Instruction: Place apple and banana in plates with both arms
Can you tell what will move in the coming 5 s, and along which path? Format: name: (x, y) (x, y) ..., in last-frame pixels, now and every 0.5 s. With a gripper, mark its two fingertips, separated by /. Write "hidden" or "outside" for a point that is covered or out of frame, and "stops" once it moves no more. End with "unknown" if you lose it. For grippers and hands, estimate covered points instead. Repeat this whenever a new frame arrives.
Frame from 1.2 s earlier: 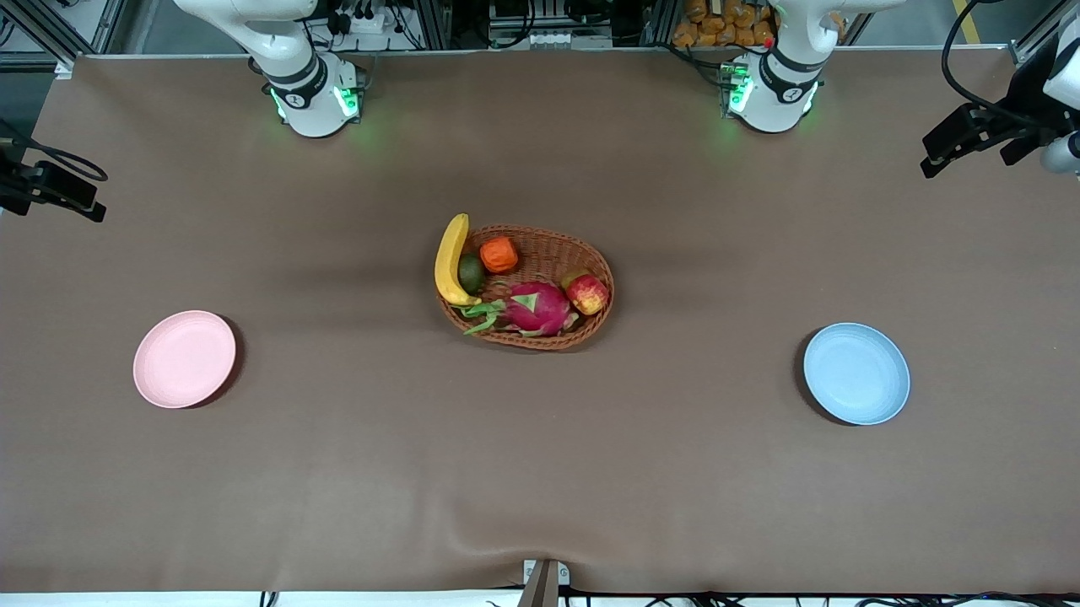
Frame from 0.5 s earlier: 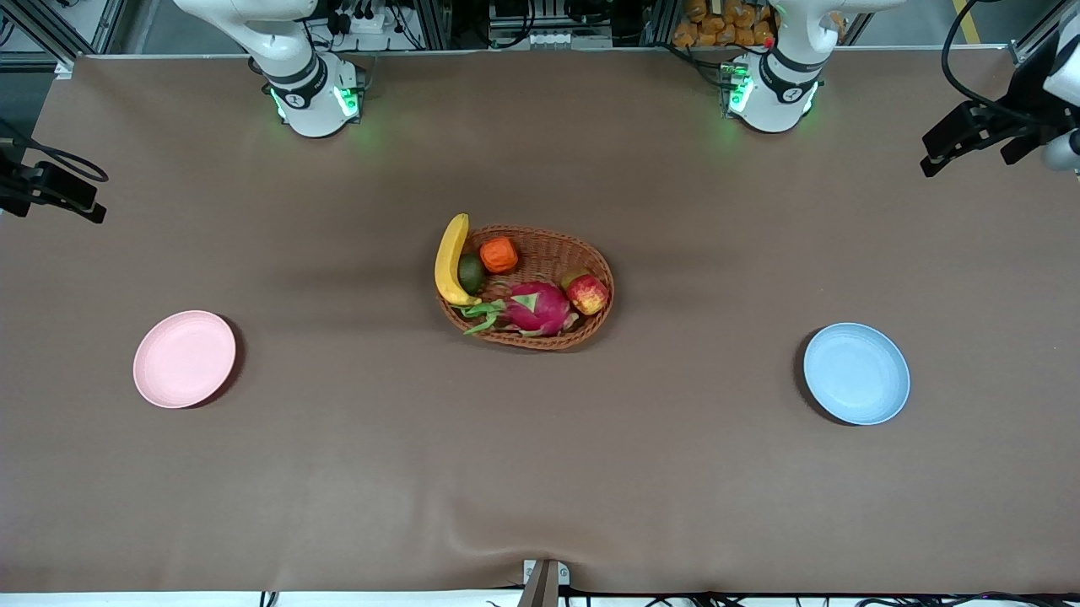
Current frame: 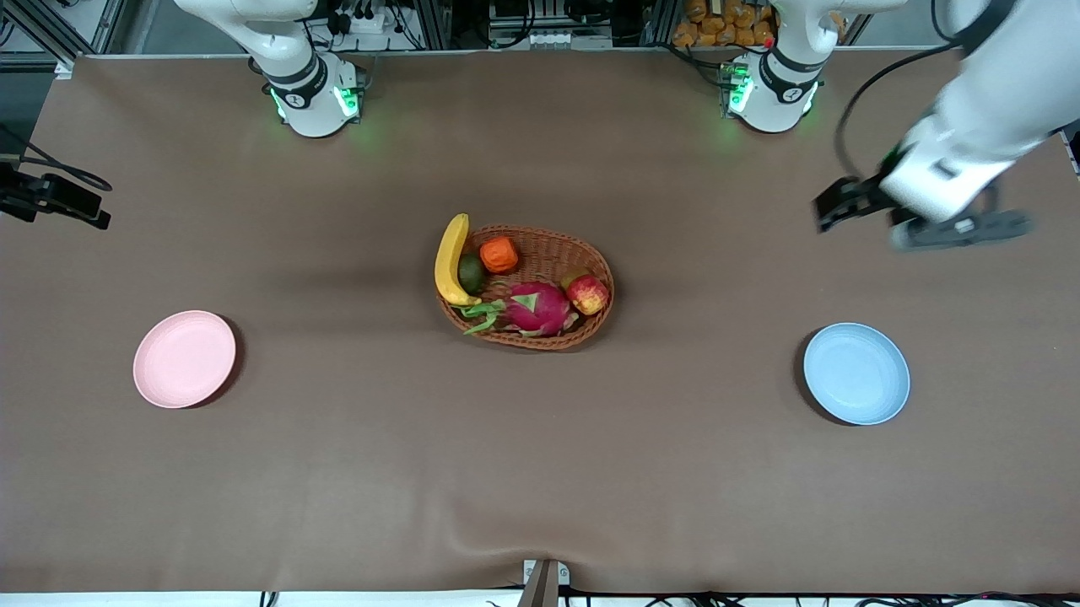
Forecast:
yellow banana: (452, 261) (452, 261) (452, 261) (452, 261) (452, 261) (452, 261) (452, 261) (448, 262) (434, 266) (366, 287) (235, 315)
red apple: (589, 295) (589, 295) (589, 295) (589, 295) (589, 295) (606, 288) (728, 308) (811, 331) (871, 353) (856, 366) (850, 369)
robot's left gripper: (820, 228)/(885, 222) (662, 270)/(713, 258) (579, 290)/(617, 267) (571, 309)/(605, 283) (578, 305)/(601, 286) (601, 295)/(627, 274) (714, 315)/(748, 298) (822, 331)/(858, 323) (859, 357)/(892, 358) (840, 369)/(870, 372) (852, 365)/(899, 372)
robot's right gripper: (37, 216)/(105, 223) (61, 211)/(122, 217) (201, 231)/(248, 230) (320, 261)/(367, 251) (376, 273)/(422, 264) (406, 272)/(451, 265) (426, 265)/(470, 261) (438, 267)/(460, 266) (422, 272)/(442, 272) (353, 291)/(374, 293) (218, 318)/(240, 321)

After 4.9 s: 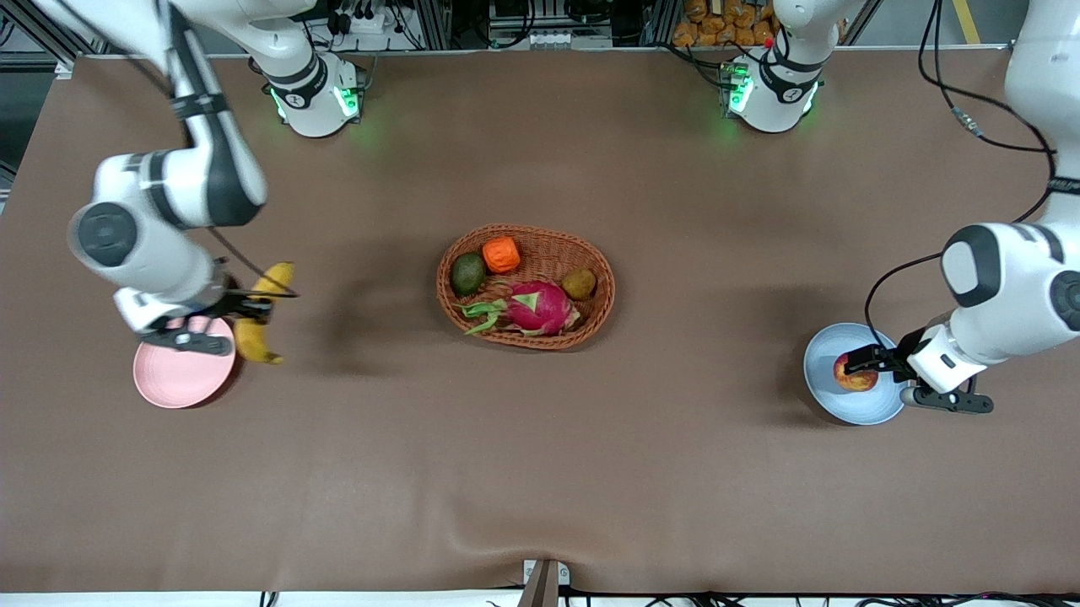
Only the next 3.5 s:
yellow banana: (260, 312) (184, 337) (177, 348) stops
robot's left gripper: (850, 371)/(895, 377) (873, 309)/(934, 309) (899, 264)/(969, 258) (912, 221)/(987, 211) (906, 181)/(981, 171) (899, 173)/(974, 164) (911, 170)/(986, 160) (903, 168)/(977, 161)
robot's right gripper: (238, 316)/(260, 319) (146, 343)/(168, 342) (161, 354)/(182, 353) (140, 350)/(176, 351) (139, 349)/(192, 344) (159, 308)/(216, 311) (85, 262)/(150, 269) (35, 215)/(105, 218)

